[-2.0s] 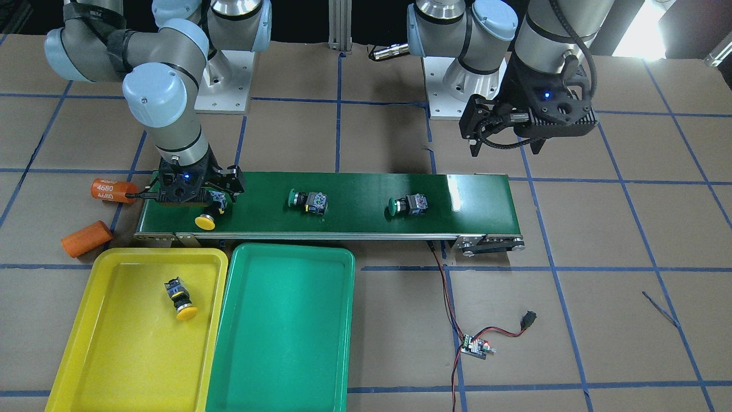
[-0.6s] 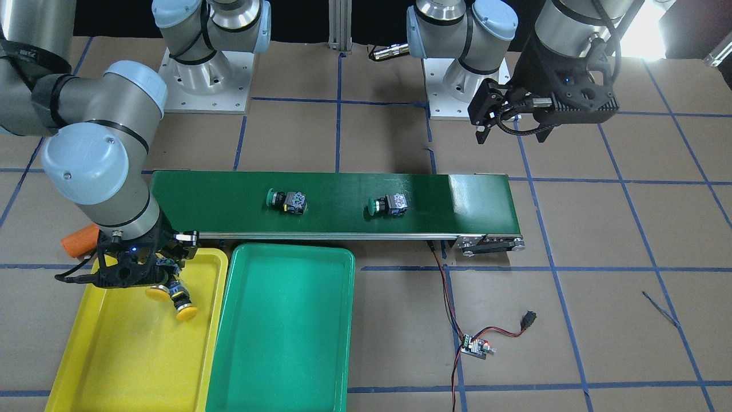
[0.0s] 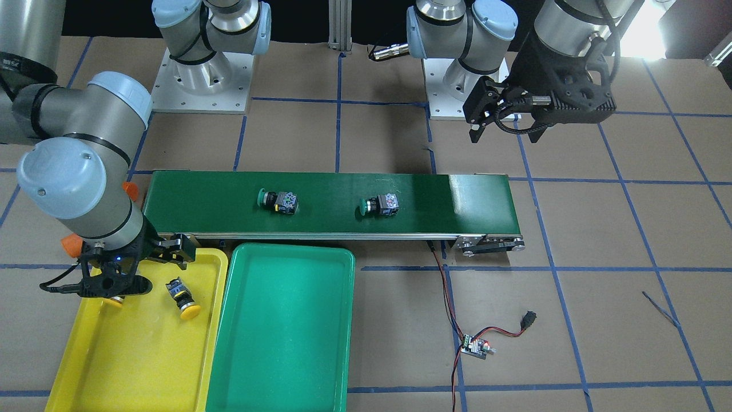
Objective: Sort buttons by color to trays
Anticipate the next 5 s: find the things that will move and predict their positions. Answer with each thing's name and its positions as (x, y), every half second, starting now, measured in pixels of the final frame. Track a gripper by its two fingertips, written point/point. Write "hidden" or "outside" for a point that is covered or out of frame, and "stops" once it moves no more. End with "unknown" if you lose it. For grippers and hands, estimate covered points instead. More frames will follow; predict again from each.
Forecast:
green push button: (278, 201) (270, 201) (263, 201) (255, 200) (246, 200) (238, 201) (230, 201) (228, 208) (230, 218) (241, 247) (257, 284)
green push button: (379, 205) (371, 205) (364, 205) (357, 205) (349, 205) (341, 205) (333, 205) (325, 205) (317, 205) (309, 205) (301, 205)
robot's right gripper: (181, 262)/(133, 265) (197, 236)/(148, 238) (225, 194)/(181, 194) (229, 179)/(185, 186) (226, 163)/(189, 186) (221, 158)/(201, 193) (223, 171)/(209, 203) (226, 181)/(217, 203) (224, 198)/(218, 212) (241, 244)/(235, 261) (252, 250)/(243, 281)

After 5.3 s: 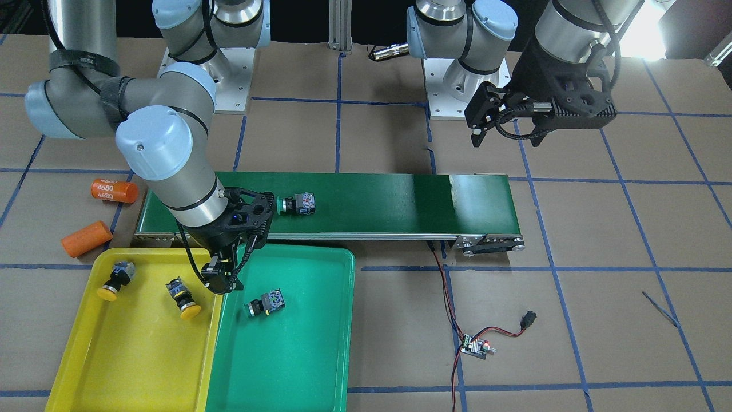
green push button: (265, 304) (265, 304) (265, 304) (265, 304) (265, 304) (265, 304) (265, 304) (265, 304) (261, 306) (256, 309) (252, 311)
green push button: (296, 205) (287, 205) (278, 205) (270, 205) (261, 204) (253, 204) (245, 204) (240, 206) (259, 230) (282, 257) (305, 285)
robot's right gripper: (250, 241)/(238, 282) (226, 214)/(214, 254) (213, 185)/(209, 222) (213, 182)/(208, 217) (214, 181)/(209, 217) (224, 180)/(218, 215) (234, 183)/(229, 218) (233, 196)/(231, 214) (242, 225)/(241, 238) (269, 252)/(268, 267) (269, 248)/(267, 278)

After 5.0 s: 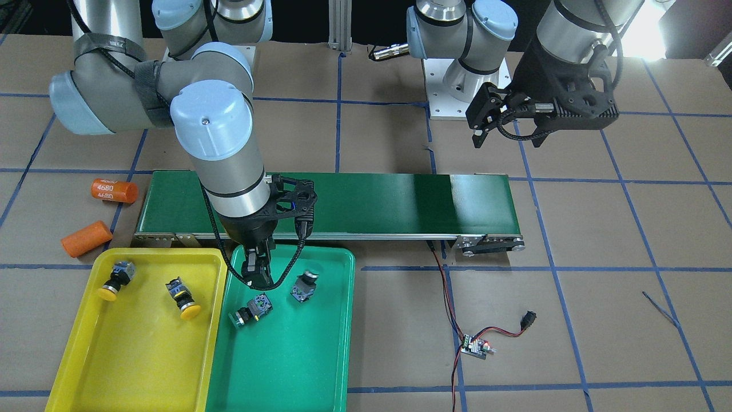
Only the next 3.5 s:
green push button: (305, 285) (313, 283) (321, 281) stops
robot's right gripper: (269, 248)/(267, 278) (255, 202)/(250, 249) (232, 94)/(226, 138) (227, 69)/(220, 110) (238, 91)/(218, 133) (236, 95)/(186, 125) (223, 99)/(161, 113) (214, 102)/(150, 106)

